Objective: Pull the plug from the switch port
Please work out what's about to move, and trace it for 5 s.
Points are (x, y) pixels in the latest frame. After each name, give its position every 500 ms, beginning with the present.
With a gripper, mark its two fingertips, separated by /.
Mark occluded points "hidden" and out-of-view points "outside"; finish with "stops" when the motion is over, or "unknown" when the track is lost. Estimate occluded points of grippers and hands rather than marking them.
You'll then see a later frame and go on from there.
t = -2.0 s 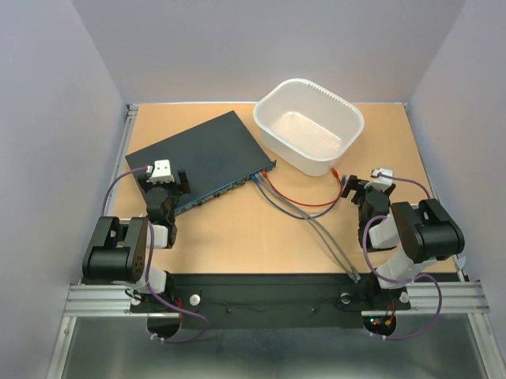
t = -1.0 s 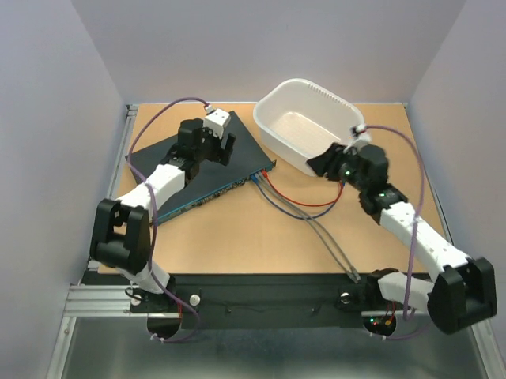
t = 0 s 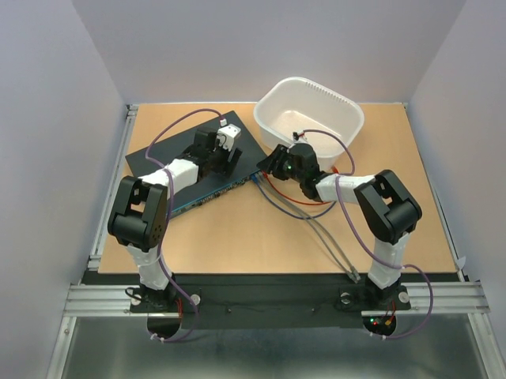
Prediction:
robot's left gripper: (216, 157)/(234, 167) (217, 157)/(235, 167) (217, 155)/(235, 165) (217, 155)/(235, 165) (217, 155)/(235, 165) (218, 155)/(235, 165) (219, 155)/(236, 165) (219, 153)/(236, 163) (221, 153)/(238, 163) (225, 156)/(242, 166) (227, 156)/(244, 167)
robot's right gripper: (258, 164)/(266, 167) (258, 161)/(265, 164) (258, 172)/(265, 174) (259, 173)/(269, 177) (256, 168)/(265, 172) (256, 191)/(267, 195) (257, 189)/(267, 194) (261, 178)/(270, 183) (265, 174)/(273, 178) (264, 170)/(271, 174) (262, 168)/(267, 171)

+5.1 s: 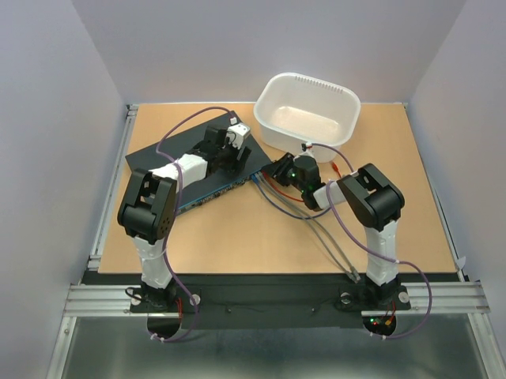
red network cable: (306, 189) (306, 189) (306, 189) (306, 187) (306, 188) (311, 189) (328, 155) (336, 84) (312, 116) (309, 132) (309, 132)
robot's left gripper: (227, 156)/(244, 167) (227, 156)/(244, 167) (227, 156)/(244, 167) (232, 156)/(247, 169) (235, 153)/(245, 174) (239, 153)/(249, 173) (237, 157)/(248, 177) (233, 156)/(246, 175) (231, 155)/(244, 175) stops
robot's right gripper: (263, 168)/(266, 170) (264, 172)/(268, 175) (262, 170)/(265, 172) (262, 170)/(263, 171) (265, 173)/(266, 174) (273, 182)/(274, 183) (277, 142)/(279, 142) (279, 42)/(281, 42) (272, 100)/(273, 100) (272, 94)/(293, 93) (267, 151)/(277, 151)

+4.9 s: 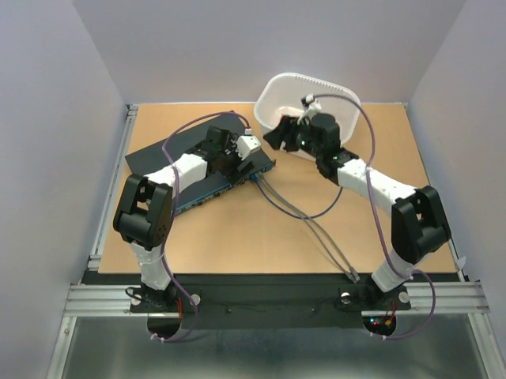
gray network cable: (312, 223) (312, 223) (312, 223) (312, 223) (312, 223) (312, 223) (312, 223) (319, 227) (324, 215) (296, 130) (300, 79)
robot's right gripper: (265, 134)/(279, 134) (263, 163)/(269, 165) (266, 173)/(271, 175) (264, 183)/(269, 187) (262, 171)/(267, 175) (260, 171)/(263, 174) (259, 170)/(260, 171) (266, 178)/(267, 178) (276, 163)/(277, 164) (273, 84)/(275, 83) outside

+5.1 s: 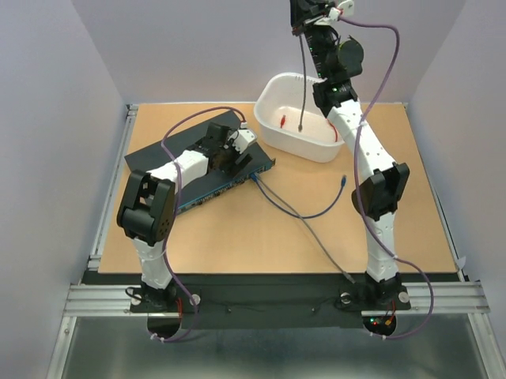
gray network cable: (303, 71) (316, 120) (310, 129) (297, 128) (293, 128) stops
robot's right gripper: outside (304, 78)/(305, 78) (291, 90)/(313, 85) (303, 69)/(329, 65) (292, 108)/(314, 103) (267, 174)/(280, 175) (258, 162)/(264, 164) (258, 181)/(266, 183) (258, 177)/(264, 179) (255, 172)/(259, 174) (256, 173)/(256, 173)

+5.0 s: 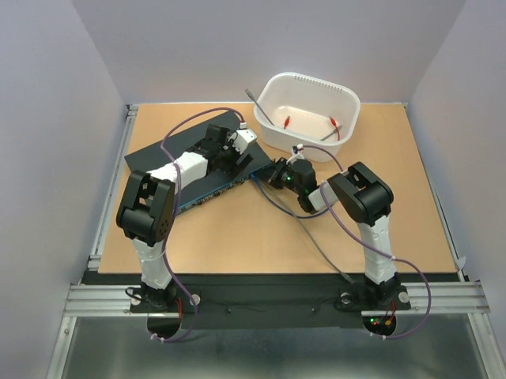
gray network cable: (305, 231) (304, 240) (304, 226) (295, 153) (307, 67) (321, 92) (313, 123) (302, 120) (293, 118) stops
robot's right gripper: (256, 173)/(256, 173) (266, 182)/(266, 182) (272, 166)/(272, 166) (275, 69)/(275, 69) outside (316, 50)/(316, 50) (289, 89)/(309, 86) (292, 70)/(314, 68) (308, 66)/(330, 69) (278, 136)/(296, 133) (257, 175)/(267, 177)

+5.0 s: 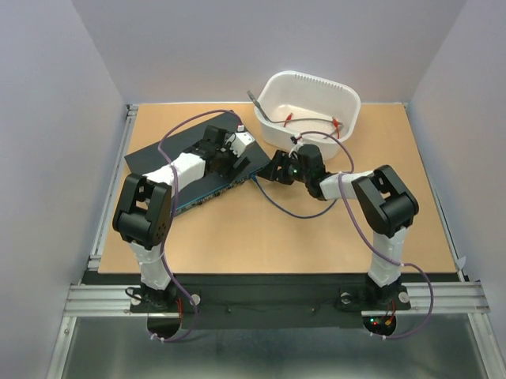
blue network cable: (300, 203) (300, 203) (300, 203) (302, 206) (303, 207) (299, 165) (300, 75) (311, 99) (315, 126) stops
robot's left gripper: (222, 159)/(237, 175) (222, 159)/(238, 175) (222, 159)/(238, 175) (222, 158)/(237, 175) (222, 159)/(237, 175) (217, 158)/(233, 174) (215, 158)/(231, 174) (215, 158)/(231, 174) (215, 158)/(231, 174) (213, 159)/(229, 175) (201, 160)/(218, 175)
robot's right gripper: (257, 175)/(267, 177) (252, 178)/(256, 180) (250, 175)/(253, 177) (252, 177)/(252, 177) (262, 191)/(262, 191) (258, 121)/(258, 121) outside (289, 41)/(289, 41) (274, 92)/(291, 87) (286, 65)/(309, 60) (257, 155)/(273, 154)

